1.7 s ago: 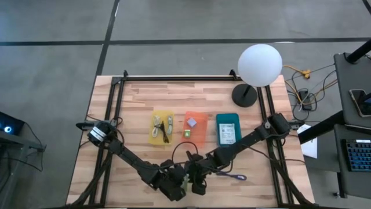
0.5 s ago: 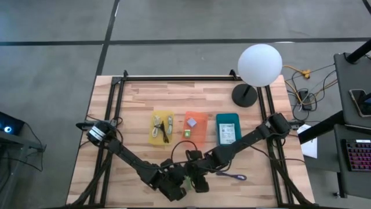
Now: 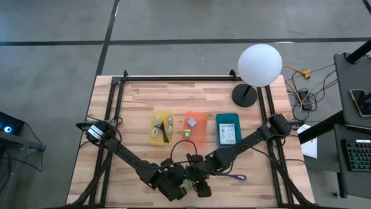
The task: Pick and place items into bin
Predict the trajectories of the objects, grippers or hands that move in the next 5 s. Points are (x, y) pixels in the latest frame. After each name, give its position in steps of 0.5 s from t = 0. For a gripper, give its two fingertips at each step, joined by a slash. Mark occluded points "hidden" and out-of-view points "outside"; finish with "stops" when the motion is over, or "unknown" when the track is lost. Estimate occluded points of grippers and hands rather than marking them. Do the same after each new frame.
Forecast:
hard drive with white label and green underside: (190, 179) (190, 179) (190, 178) (191, 178) (195, 178) (200, 176) (203, 174) (204, 170) stops
robot's left gripper: (186, 178)/(186, 178) (188, 180)/(188, 181) (189, 179)/(189, 179) (192, 176)/(192, 176) (198, 175)/(198, 175) (206, 174)/(206, 175) (208, 175)/(208, 175) (215, 164)/(215, 164) (205, 158)/(205, 159) (202, 174)/(202, 174) (199, 175)/(199, 176)
robot's right gripper: (193, 186)/(191, 178) (191, 186)/(190, 178) (195, 188)/(195, 180) (195, 189)/(196, 181) (200, 186)/(201, 178) (206, 186)/(207, 179) (205, 186)/(206, 178) (205, 176)/(206, 168) (221, 158)/(222, 150) (212, 165)/(214, 158) (210, 166)/(212, 160)

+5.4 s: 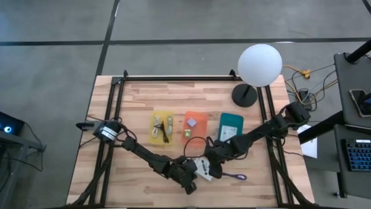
robot's left gripper: (197, 176)/(197, 176) (198, 174)/(198, 174) (197, 173)/(197, 173) (197, 174)/(197, 174) (199, 170)/(199, 171) (197, 172)/(197, 172) (194, 176)/(195, 176) (199, 174)/(199, 174) (198, 169)/(199, 174) stops
robot's right gripper: (209, 167)/(210, 160) (209, 164)/(212, 157) (211, 166)/(215, 161) (213, 167)/(216, 161) (215, 166)/(219, 160) (211, 169)/(214, 163) (217, 166)/(220, 159) (222, 176)/(226, 171) (219, 169)/(224, 163) (216, 167)/(221, 163) (221, 167)/(226, 162)

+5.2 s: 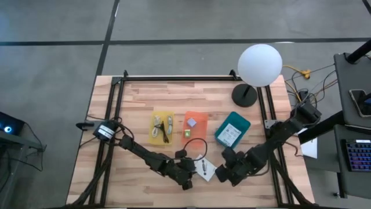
hard drive with white label and green underside: (205, 168) (203, 171) (202, 173) (202, 174) (201, 175) (200, 175) (198, 173) (197, 172) (197, 171) (199, 169) (205, 167)
robot's left gripper: (193, 170)/(194, 173) (191, 174)/(191, 177) (192, 173)/(192, 177) (195, 174)/(195, 178) stops
robot's right gripper: (219, 170)/(224, 166) (214, 175)/(220, 171) (208, 177)/(213, 173) (206, 177)/(210, 172) (207, 176)/(212, 171) (205, 180)/(209, 174) (194, 183)/(198, 176) (194, 177)/(197, 171) (194, 178)/(197, 171) (201, 172)/(204, 165) (215, 167)/(220, 163)

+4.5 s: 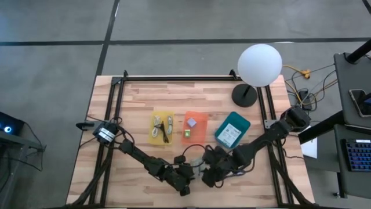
hard drive with white label and green underside: (199, 169) (205, 167) (204, 166) (205, 166) (205, 166) (206, 165) (206, 166) (206, 167) (205, 168) stops
robot's left gripper: (194, 175)/(195, 178) (195, 175)/(195, 178) (196, 172)/(197, 175) (199, 171)/(200, 174) (199, 169)/(199, 172) (195, 171)/(196, 174) (200, 171)/(200, 174) (200, 167)/(201, 170) (198, 170)/(199, 173) (201, 169)/(201, 173) (195, 170)/(196, 173)
robot's right gripper: (201, 172)/(204, 165) (215, 167)/(220, 163) (211, 169)/(216, 164) (215, 168)/(220, 163) (215, 167)/(220, 163) (211, 174)/(217, 169) (212, 174)/(218, 170) (212, 174)/(216, 172) stops

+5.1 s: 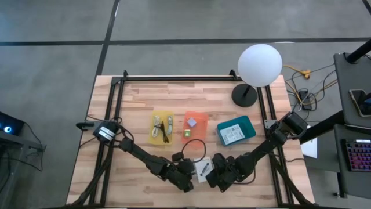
robot's left gripper: (194, 170)/(195, 173) (196, 170)/(197, 173) (196, 172)/(197, 175) (196, 171)/(197, 174) (196, 171)/(197, 174) (195, 173)/(196, 176) (195, 173)/(196, 176) (193, 176)/(193, 179) (192, 158)/(191, 161) (195, 146)/(193, 149) (197, 152)/(195, 154)
robot's right gripper: (210, 173)/(214, 170) (209, 173)/(212, 170) (206, 176)/(210, 173) (198, 176)/(202, 172) (197, 177)/(200, 172) stops

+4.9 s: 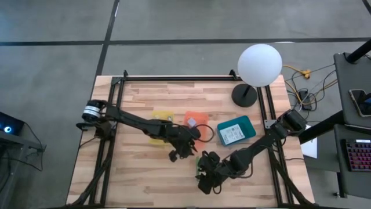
hard drive with white label and green underside: (199, 170) (199, 171) (199, 171) (199, 172) (199, 173) (198, 174) (192, 175) (185, 175) (185, 175) (185, 175) (182, 175)
lavender cube: (191, 122) (191, 122) (191, 122) (191, 122) hidden (191, 122) (191, 122) (191, 124) (192, 132) stops
robot's left gripper: (197, 151)/(195, 153) (198, 152)/(196, 154) (193, 144)/(190, 146) (197, 140)/(195, 142) (198, 138)/(197, 141) (193, 146)/(191, 149) (194, 143)/(192, 146) (183, 144)/(181, 146) (184, 147)/(183, 148) (179, 168)/(179, 169) (175, 176)/(176, 177)
robot's right gripper: (196, 177)/(198, 171) (196, 179)/(198, 173) (197, 181)/(198, 175) (197, 181)/(198, 175) (197, 181)/(198, 175) (199, 184)/(199, 178) (194, 181)/(194, 175) (197, 179)/(197, 173) (198, 180)/(199, 174) (195, 187)/(196, 182) (196, 184)/(196, 179)

